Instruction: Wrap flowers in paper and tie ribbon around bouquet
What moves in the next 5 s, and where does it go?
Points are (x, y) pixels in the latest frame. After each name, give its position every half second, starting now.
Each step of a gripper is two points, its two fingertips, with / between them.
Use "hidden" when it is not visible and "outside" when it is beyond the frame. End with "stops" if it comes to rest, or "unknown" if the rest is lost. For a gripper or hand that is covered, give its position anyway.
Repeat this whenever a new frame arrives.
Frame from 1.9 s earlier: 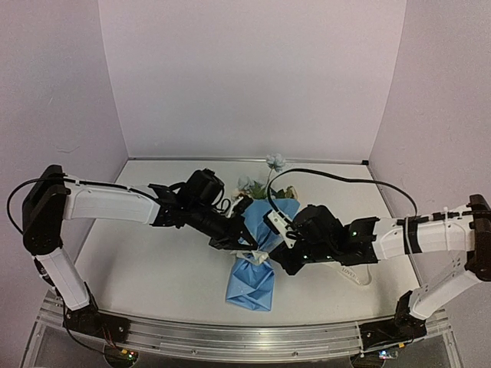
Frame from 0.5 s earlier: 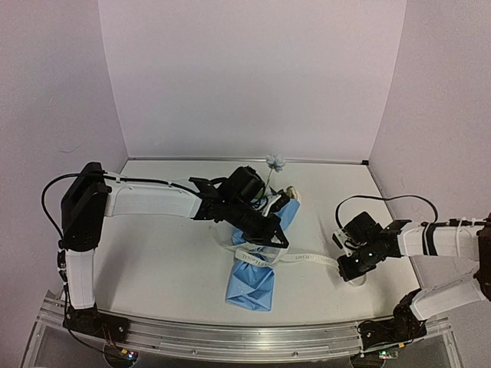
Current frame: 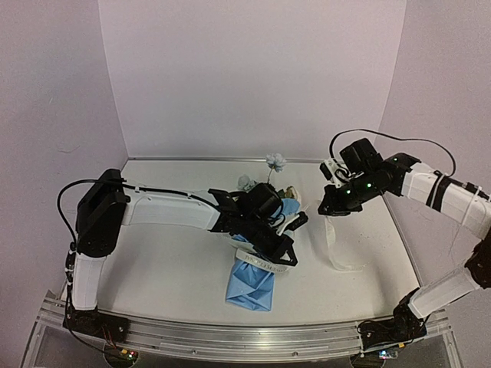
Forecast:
cream printed ribbon: (292, 249) (290, 251) (285, 254) (280, 256) (279, 257) (279, 258) (278, 264) (276, 272) stops
left gripper: (297, 262)/(295, 265) (302, 262)/(299, 265) (294, 249)/(292, 253) (286, 236)/(283, 240) (292, 237)/(289, 242) (292, 234)/(291, 238) (278, 234)/(277, 238) (257, 236)/(256, 240) (251, 239)/(250, 242) (248, 240)/(246, 243) (244, 245)/(242, 248)
right gripper: (318, 210)/(320, 214) (310, 221)/(313, 225) (301, 227)/(303, 230) (291, 231)/(293, 235) (287, 232)/(290, 235) (290, 235)/(292, 239) (296, 253)/(298, 257) (293, 270)/(296, 275) (286, 262)/(289, 266) (282, 257)/(284, 261) (279, 242)/(281, 246)

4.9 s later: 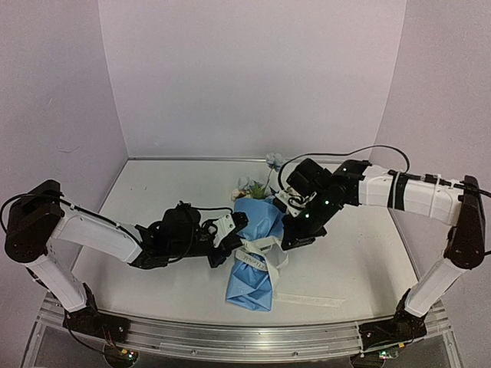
cream printed ribbon: (274, 271) (274, 268) (274, 268) (274, 268) (273, 268) (271, 268) (269, 268) (266, 265) stops
left gripper: (242, 242)/(241, 245) (247, 251)/(245, 255) (256, 255)/(252, 269) (262, 245)/(260, 265) (269, 238)/(272, 259) (264, 236)/(264, 249) (257, 233)/(256, 238) (251, 222)/(249, 225) (248, 221)/(246, 224) (244, 219)/(242, 222) (241, 218)/(239, 221)
right gripper: (282, 246)/(284, 250) (272, 232)/(274, 236) (265, 224)/(268, 228) (262, 223)/(265, 226) (257, 222)/(261, 225) (267, 227)/(278, 230) (278, 233)/(296, 237) (272, 256)/(279, 259) (262, 265)/(268, 269) (267, 271)/(271, 275) (272, 263)/(274, 267)

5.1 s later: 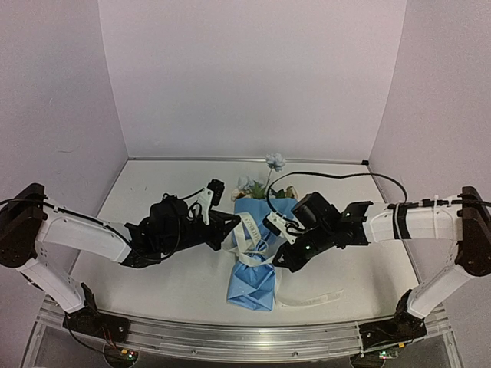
cream printed ribbon: (265, 262) (263, 259) (266, 264) (269, 271) (270, 274) stops
left gripper: (240, 218)/(239, 221) (241, 220)/(239, 223) (244, 231)/(246, 240) (248, 244)/(255, 261) (247, 240)/(249, 252) (247, 236)/(245, 241) (252, 240)/(249, 244) (256, 244)/(254, 248) (255, 254)/(252, 257) stops
right gripper: (272, 262)/(275, 266) (260, 251)/(263, 254) (257, 248)/(260, 251) (257, 247)/(260, 250) stops

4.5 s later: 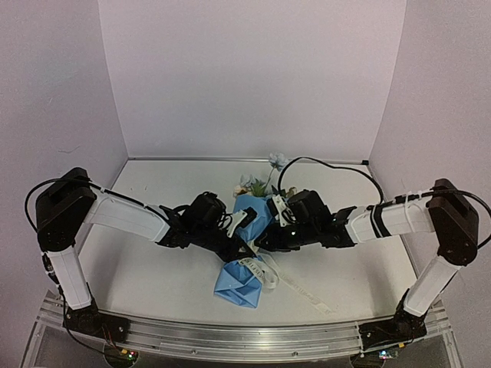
cream printed ribbon: (272, 274) (272, 274) (272, 274) (272, 274) (272, 275) (272, 275) (272, 274) (272, 274) (272, 273) (268, 268) (266, 265)
left gripper: (255, 254)/(252, 257) (255, 252)/(252, 256) (254, 250)/(252, 255) (254, 248)/(252, 254) (255, 251)/(252, 257) (255, 253)/(252, 261) (257, 248)/(254, 252) (254, 248)/(252, 252) (254, 246)/(251, 250) (253, 237)/(250, 240) (248, 229)/(246, 232)
right gripper: (254, 243)/(257, 247) (255, 244)/(258, 248) (256, 245)/(260, 249) (258, 246)/(261, 250) (260, 247)/(262, 251) (262, 249)/(264, 252) (262, 249)/(265, 253) (262, 249)/(265, 253) (264, 251)/(266, 255) (266, 252)/(269, 256) (268, 252)/(271, 256)

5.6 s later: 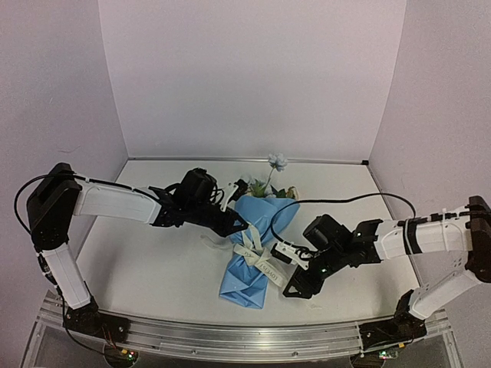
cream printed ribbon: (265, 265) (264, 263) (263, 259) (260, 256) (255, 254) (252, 252) (252, 253) (252, 254) (252, 254) (256, 254) (261, 256)
left gripper: (248, 225)/(246, 228) (248, 225)/(246, 228) (240, 227)/(238, 231) (226, 228)/(224, 232) (212, 229)/(209, 233) (204, 231)/(202, 235) (198, 237)/(195, 241) (194, 239)/(192, 243) (193, 239)/(190, 243) (203, 228)/(200, 231) (217, 220)/(215, 224)
right gripper: (283, 293)/(288, 297) (280, 283)/(285, 287) (284, 270)/(287, 275) (292, 267)/(294, 271) (300, 268)/(302, 273) (306, 269)/(307, 274) (312, 271)/(314, 276) (316, 271)/(318, 275) (319, 268)/(321, 273) (321, 275)/(323, 280) (320, 282)/(322, 288)

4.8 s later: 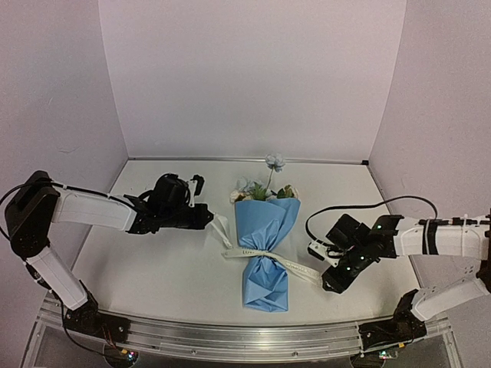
cream printed ribbon: (260, 255) (264, 257) (268, 259) (271, 261) (273, 263) (274, 263) (274, 262) (273, 260) (271, 259) (268, 257) (266, 255)
left gripper: (214, 215)/(212, 219) (223, 228)/(220, 232) (231, 241)/(229, 245) (239, 252)/(236, 257) (240, 253)/(238, 258) (240, 254)/(237, 258) (239, 254)/(237, 257) (238, 254)/(236, 257) (234, 255)/(232, 259) (228, 253)/(226, 256) (222, 256)/(219, 260)
right gripper: (322, 284)/(325, 289) (315, 279)/(318, 285) (307, 275)/(312, 282) (300, 271)/(306, 278) (296, 268)/(302, 276) (290, 262)/(296, 270) (285, 257)/(290, 263) (284, 253)/(287, 257) (292, 253)/(295, 257) (296, 250)/(299, 254) (297, 249)/(300, 254)

